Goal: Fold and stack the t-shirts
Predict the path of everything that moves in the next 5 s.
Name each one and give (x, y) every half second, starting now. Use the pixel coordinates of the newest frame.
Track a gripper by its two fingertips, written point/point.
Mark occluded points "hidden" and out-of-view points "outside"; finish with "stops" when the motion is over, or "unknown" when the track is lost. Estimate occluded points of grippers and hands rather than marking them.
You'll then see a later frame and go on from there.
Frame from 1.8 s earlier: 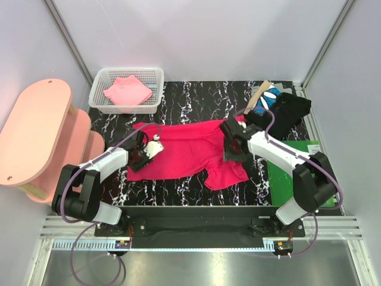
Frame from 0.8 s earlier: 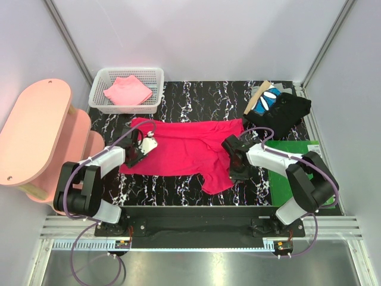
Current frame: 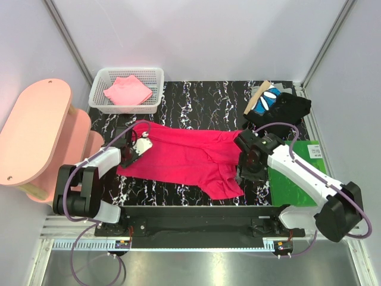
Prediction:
red t-shirt: (187, 159) (187, 159) (187, 159) (187, 160) (189, 159) (189, 160) (189, 160) (189, 160) (189, 160) (191, 157) (194, 153)
robot's left gripper: (121, 157)/(125, 163) (119, 155)/(123, 161) (123, 150)/(128, 156) (126, 153)/(130, 159) (125, 149)/(130, 155) (134, 123)/(140, 128) (136, 130)/(140, 135) (139, 137)/(140, 138) (136, 142)/(136, 142) (134, 138)/(139, 145) (128, 159)/(135, 167)
robot's right gripper: (240, 183)/(253, 186) (223, 150)/(233, 153) (222, 162)/(230, 164) (220, 156)/(229, 158) (224, 153)/(233, 155) (226, 138)/(236, 141) (231, 145)/(241, 148) (231, 145)/(241, 148) (235, 144)/(244, 147) (236, 144)/(245, 147) (235, 132)/(244, 135)

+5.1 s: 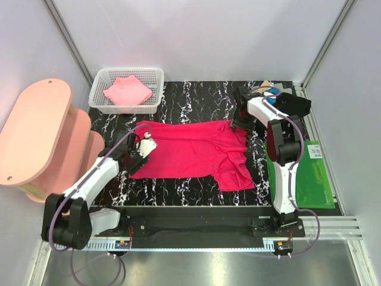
red t-shirt: (194, 153) (194, 153) (194, 153) (194, 153) (194, 152) (195, 159) (194, 161) (190, 158) (189, 155) stops
robot's left gripper: (127, 159)/(135, 168) (127, 168)/(135, 178) (130, 168)/(137, 178) (131, 166)/(138, 176) (136, 169)/(136, 169) (129, 169)/(129, 169) (126, 170)/(126, 170) (135, 148)/(135, 148) (131, 140)/(134, 145) (127, 129)/(136, 146) (135, 146)/(144, 163)
robot's right gripper: (235, 132)/(245, 135) (234, 163)/(246, 165) (236, 186)/(249, 188) (234, 183)/(246, 185) (238, 183)/(238, 183) (243, 189)/(243, 189) (243, 189)/(243, 189) (238, 175)/(238, 175) (237, 158)/(244, 160) (231, 144)/(239, 146) (218, 159)/(226, 157)

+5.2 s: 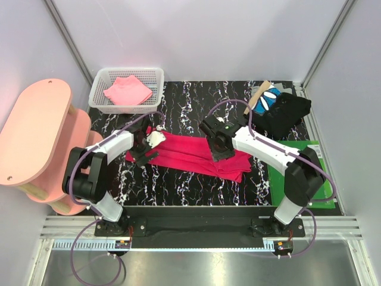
robot's left gripper: (132, 149)/(141, 164) (131, 149)/(142, 164) (133, 149)/(143, 163) (132, 149)/(143, 163) (132, 151)/(142, 165) (129, 148)/(140, 162) (143, 135)/(154, 148) (137, 146)/(147, 157) (126, 162)/(137, 174) (130, 144)/(142, 156) (132, 145)/(143, 157)
robot's right gripper: (218, 160)/(226, 158) (216, 167)/(223, 164) (221, 171)/(221, 171) (214, 146)/(214, 146) (225, 141)/(239, 135) (226, 134)/(242, 132) (214, 165)/(230, 167) (216, 166)/(230, 168) (216, 156)/(230, 158) (223, 127)/(236, 129) (228, 115)/(243, 117)

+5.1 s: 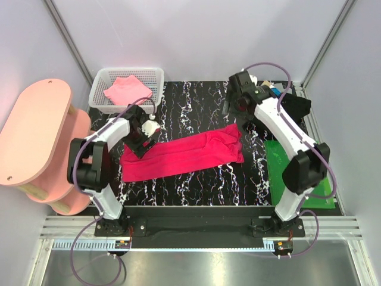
red t-shirt: (183, 154) (183, 154) (183, 152) (182, 147) (186, 145) (192, 144) (192, 144) (192, 144) (192, 144) (192, 144) (195, 145)
robot's left gripper: (130, 146)/(141, 157) (130, 135)/(141, 147) (129, 145)/(140, 157) (131, 152)/(142, 163) (147, 163)/(156, 174) (152, 167)/(161, 178) (132, 147)/(146, 158) (101, 149)/(119, 153) stops
robot's right gripper: (226, 115)/(241, 118) (222, 154)/(235, 156) (223, 151)/(235, 153) (220, 129)/(231, 131) (216, 115)/(227, 117) (218, 108)/(228, 110) (206, 98)/(219, 98) (182, 163)/(192, 157) (179, 165)/(188, 161) (171, 176)/(180, 171) (175, 177)/(183, 173)

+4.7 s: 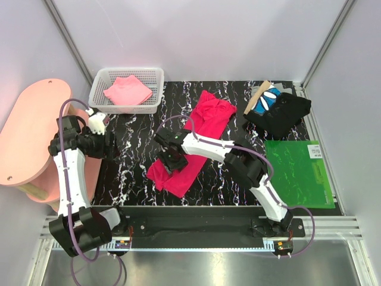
red t-shirt: (192, 144) (196, 145) (202, 145) (202, 145) (202, 145) (202, 145) (202, 145) (201, 146) (197, 160) (197, 157) (199, 149)
robot's right gripper: (171, 176)/(179, 172) (179, 178)/(187, 173) (188, 181)/(198, 173) (187, 205)/(195, 192) (183, 202)/(190, 189) (181, 196)/(188, 185) (183, 191)/(190, 183) (185, 189)/(186, 188) (178, 203)/(179, 203) (178, 193)/(179, 192) (191, 163)/(192, 162)

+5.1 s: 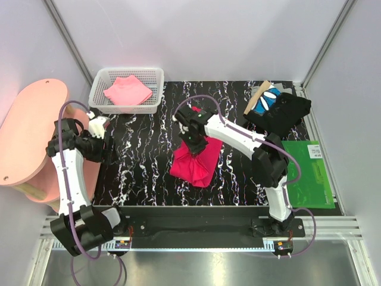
robot's left gripper: (101, 154)/(118, 158) (104, 154)/(120, 158) (152, 157)/(160, 169) (149, 148)/(159, 160) (163, 159)/(171, 171) (169, 158)/(177, 169) (176, 163)/(179, 168) (178, 165)/(178, 166) (174, 165)/(175, 166) (167, 162)/(173, 174) (132, 143)/(145, 152)
robot's right gripper: (194, 157)/(195, 156) (195, 144)/(207, 139) (209, 143)/(223, 139) (204, 157)/(217, 156) (205, 157)/(217, 159) (208, 155)/(217, 156) (212, 156)/(212, 156) (219, 146)/(219, 146) (215, 146)/(228, 147) (204, 160)/(217, 159) (190, 181)/(202, 168)

